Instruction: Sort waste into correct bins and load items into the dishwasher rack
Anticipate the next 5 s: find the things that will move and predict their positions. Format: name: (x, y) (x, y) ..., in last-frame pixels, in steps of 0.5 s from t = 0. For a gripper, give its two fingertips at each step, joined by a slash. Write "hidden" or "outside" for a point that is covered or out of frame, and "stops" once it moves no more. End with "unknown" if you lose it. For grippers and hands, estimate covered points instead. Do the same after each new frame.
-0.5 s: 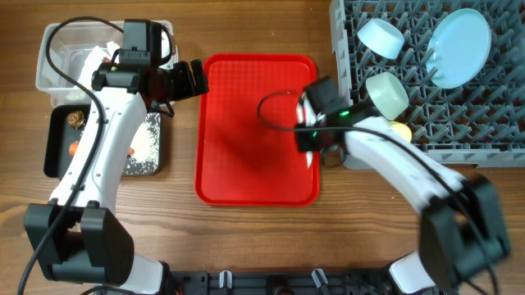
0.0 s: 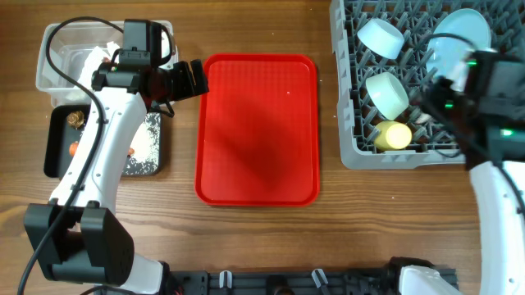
white plastic spoon: (425, 117) (433, 129) (441, 140) (447, 149) stops
robot's right gripper: (440, 94)/(442, 95) (462, 131)/(463, 133) (462, 107)/(465, 147) (412, 81)/(451, 97) (393, 108)/(433, 115) (383, 102)/(423, 101) (356, 155)/(393, 148) (357, 158)/(401, 145) stops

